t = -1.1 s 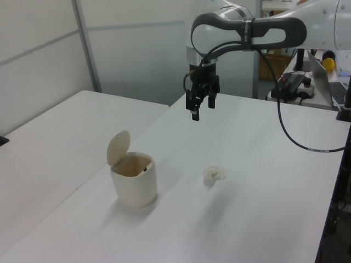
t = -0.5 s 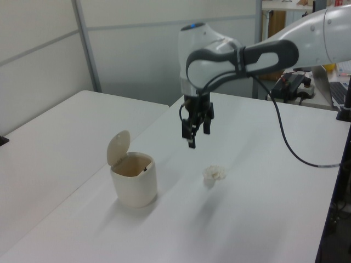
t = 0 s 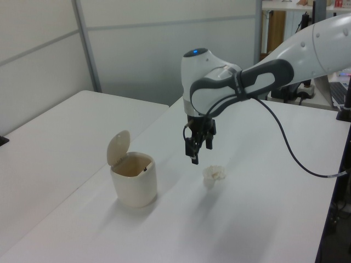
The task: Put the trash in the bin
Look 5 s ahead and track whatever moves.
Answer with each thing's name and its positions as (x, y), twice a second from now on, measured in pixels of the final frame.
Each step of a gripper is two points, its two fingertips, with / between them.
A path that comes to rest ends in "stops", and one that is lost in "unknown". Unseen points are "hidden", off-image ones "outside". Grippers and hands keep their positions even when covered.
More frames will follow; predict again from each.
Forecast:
crumpled white tissue: (214, 173) (214, 173) (214, 170) (213, 169) (204, 158) (183, 144) (154, 153) (150, 158) hidden hidden hidden
gripper: (209, 149)/(196, 163) (216, 154)/(204, 169) (218, 160)/(207, 175) (217, 166)/(211, 175) (209, 159)/(207, 162) (183, 136)/(182, 138) (153, 152)/(150, 153) (156, 152)/(141, 158) (161, 146)/(138, 157) (194, 133)/(177, 150) (214, 114)/(199, 131)

